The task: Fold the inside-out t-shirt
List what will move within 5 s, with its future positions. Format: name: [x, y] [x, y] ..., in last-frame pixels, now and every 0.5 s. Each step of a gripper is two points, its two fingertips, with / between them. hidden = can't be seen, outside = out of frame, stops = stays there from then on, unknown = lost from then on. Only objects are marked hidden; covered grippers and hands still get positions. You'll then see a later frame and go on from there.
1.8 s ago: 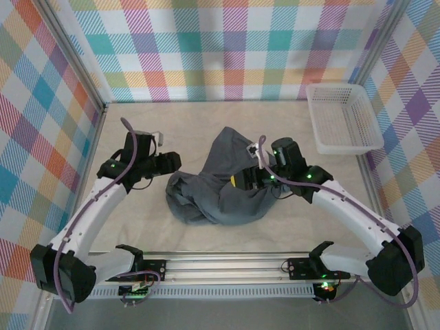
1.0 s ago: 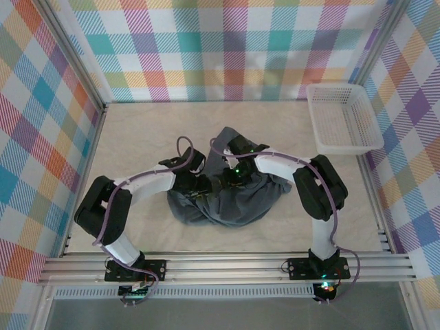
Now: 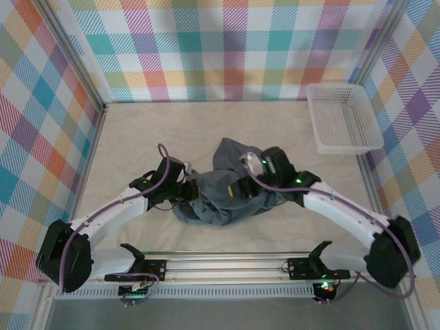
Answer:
robot's left gripper: [197, 193]/[197, 193] [190, 187]/[192, 186] [182, 185]/[194, 186] [205, 168]/[220, 173] [217, 159]/[217, 159] [217, 158]/[217, 158] [217, 159]/[217, 159] [202, 151]/[205, 150] [189, 160]/[198, 161] [206, 171]/[221, 176] [208, 162]/[208, 162]
robot's right gripper: [230, 190]/[240, 185] [214, 186]/[214, 186] [232, 166]/[232, 166] [229, 171]/[229, 171] [237, 160]/[239, 160] [228, 171]/[233, 167] [224, 172]/[231, 161] [220, 159]/[220, 158] [219, 163]/[219, 163] [217, 162]/[217, 162] [227, 160]/[227, 160]

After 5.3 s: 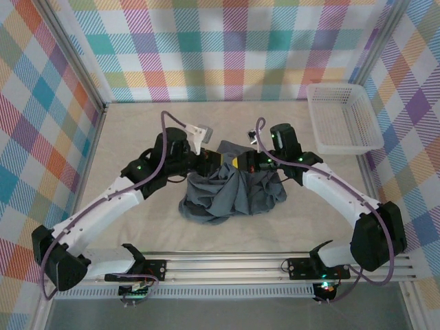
robot's left gripper: [219, 156]/[222, 158] [221, 165]/[227, 167] [225, 164]/[225, 164] [217, 159]/[217, 159] [218, 161]/[218, 161] [211, 161]/[213, 161] [208, 162]/[214, 163] [224, 158]/[233, 161] [226, 154]/[228, 154] [229, 161]/[233, 162] [234, 159]/[235, 159]
robot's right gripper: [234, 163]/[234, 163] [232, 165]/[232, 165] [233, 163]/[234, 163] [239, 158]/[245, 158] [223, 169]/[239, 164] [242, 151]/[254, 146] [247, 158]/[247, 158] [241, 160]/[241, 160] [244, 162]/[245, 162] [243, 162]/[243, 162] [250, 162]/[254, 161]

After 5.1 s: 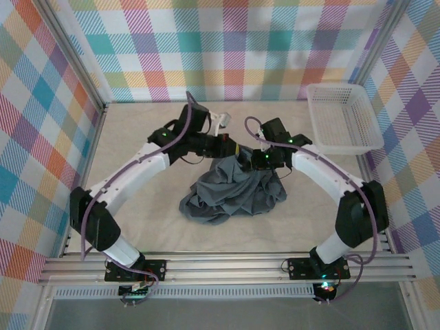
robot's left gripper: [238, 151]/[238, 151] [208, 164]/[208, 164] [208, 165]/[208, 165] [209, 165]/[209, 165] [203, 162]/[203, 162] [195, 163]/[195, 164] [206, 153]/[206, 153] [248, 145]/[248, 145] [251, 150]/[259, 152] [217, 154]/[227, 158] [213, 159]/[224, 163]
robot's right gripper: [255, 164]/[259, 164] [272, 171]/[275, 171] [224, 177]/[232, 172] [209, 188]/[217, 182] [227, 188]/[229, 187] [229, 180]/[229, 180] [246, 171]/[246, 171] [274, 193]/[277, 194] [272, 179]/[282, 180] [264, 162]/[273, 166] [261, 164]/[269, 171]

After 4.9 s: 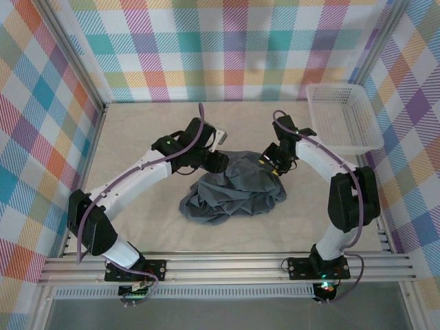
dark gray t-shirt: [234, 187] [234, 187] [235, 187] [237, 188] [228, 171] [214, 148] [206, 160] [203, 173] [206, 167] [212, 158] [222, 148]
robot's left gripper: [214, 159]/[224, 163] [213, 159]/[223, 163] [207, 156]/[219, 160] [212, 140]/[226, 141] [221, 155]/[227, 155] [157, 90]/[158, 90] [135, 176]/[144, 172] [143, 178]/[155, 174] [149, 165]/[160, 161] [154, 149]/[154, 149] [128, 101]/[128, 100]
robot's right gripper: [263, 163]/[272, 170] [259, 169]/[265, 173] [268, 155]/[269, 155] [279, 213]/[279, 213] [285, 218]/[285, 218] [304, 146]/[304, 146] [304, 173]/[304, 173] [301, 179]/[301, 179] [299, 178]/[299, 178] [302, 161]/[302, 161] [339, 102]/[339, 102]

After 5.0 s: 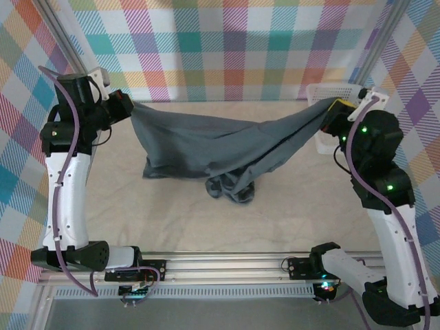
dark gray t-shirt: [222, 148] [241, 162] [233, 185] stops
robot's left gripper: [128, 101]/[128, 101] [132, 116]/[132, 116] [160, 158]/[160, 158] [160, 161]/[165, 158] [156, 175]/[162, 171] [161, 171]/[169, 166] [163, 170]/[171, 165] [163, 173]/[172, 167] [165, 172]/[173, 167] [162, 173]/[166, 170] [168, 173]/[170, 172]
robot's right gripper: [339, 101]/[339, 101] [345, 86]/[346, 86] [296, 131]/[296, 131] [293, 133]/[293, 133] [292, 134]/[292, 134] stops

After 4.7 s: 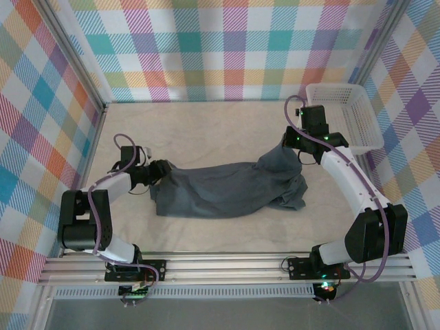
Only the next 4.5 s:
dark gray t-shirt: [233, 186] [232, 185] [232, 161] [231, 138] [230, 152] [229, 172] [228, 175] [227, 172] [227, 165] [226, 158]
robot's left gripper: [163, 174]/[169, 169] [166, 167]/[166, 167] [90, 97]/[91, 97] [56, 96]/[56, 95] [137, 85]/[138, 84] [145, 104]/[155, 97] [189, 166]/[189, 166] [180, 145]/[180, 145] [171, 131]/[180, 125] [147, 170]/[158, 164]
robot's right gripper: [289, 136]/[289, 136] [290, 136]/[290, 136] [355, 59]/[355, 59] [431, 12]/[431, 12] [307, 16]/[308, 16] [294, 55]/[304, 59] [275, 161]/[277, 163] [267, 144]/[269, 145] [278, 130]/[282, 133] [284, 186]/[290, 190]

